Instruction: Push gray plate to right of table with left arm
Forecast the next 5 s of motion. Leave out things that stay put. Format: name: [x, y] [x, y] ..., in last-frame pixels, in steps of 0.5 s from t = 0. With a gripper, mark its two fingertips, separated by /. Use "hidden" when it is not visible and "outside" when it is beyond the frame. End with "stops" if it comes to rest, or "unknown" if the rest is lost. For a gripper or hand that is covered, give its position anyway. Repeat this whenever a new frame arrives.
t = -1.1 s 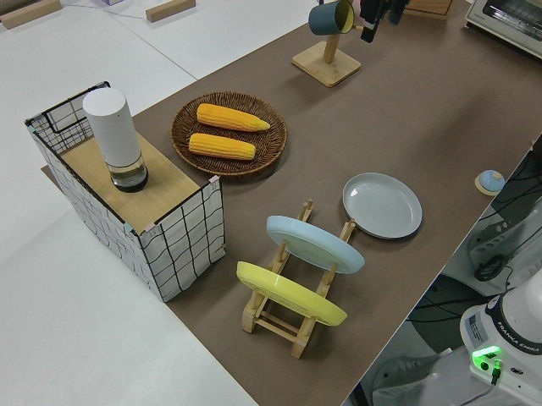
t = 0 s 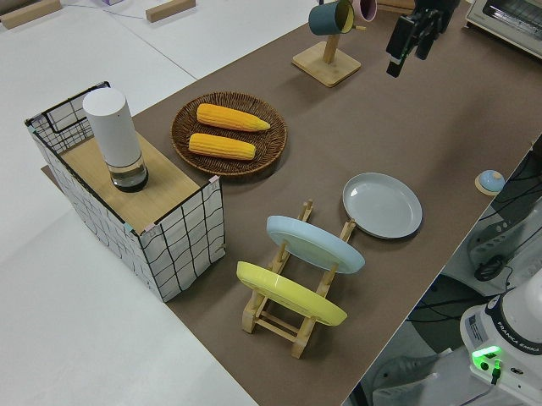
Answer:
gray plate: [382, 206] [382, 206] [382, 206] [384, 205] [387, 205] [389, 204] [388, 200] [384, 193] [383, 182] [396, 161] [416, 136]
black robot gripper: [392, 75]/[421, 58] [375, 117]/[406, 101] [358, 158]/[391, 144] [351, 181]/[379, 170] [350, 191]/[370, 183] [349, 201]/[360, 196] [349, 204]/[356, 200] [349, 202]/[355, 198] [354, 195]/[358, 191] [373, 177]/[377, 174] [401, 155]/[404, 151]

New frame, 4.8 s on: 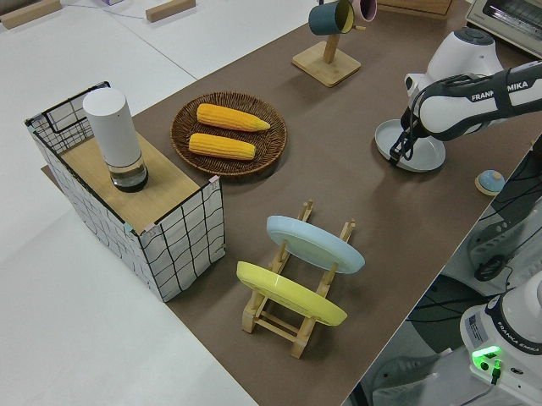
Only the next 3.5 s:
gray plate: [410, 145] [426, 122] [430, 108] [434, 96] stops
black robot gripper: [392, 163]/[395, 160] [414, 142]/[416, 138] [421, 129]/[423, 125] [427, 117]/[430, 112] [427, 107]/[430, 99] [425, 98]/[429, 86] [403, 78]/[416, 63] [376, 55]/[400, 39]

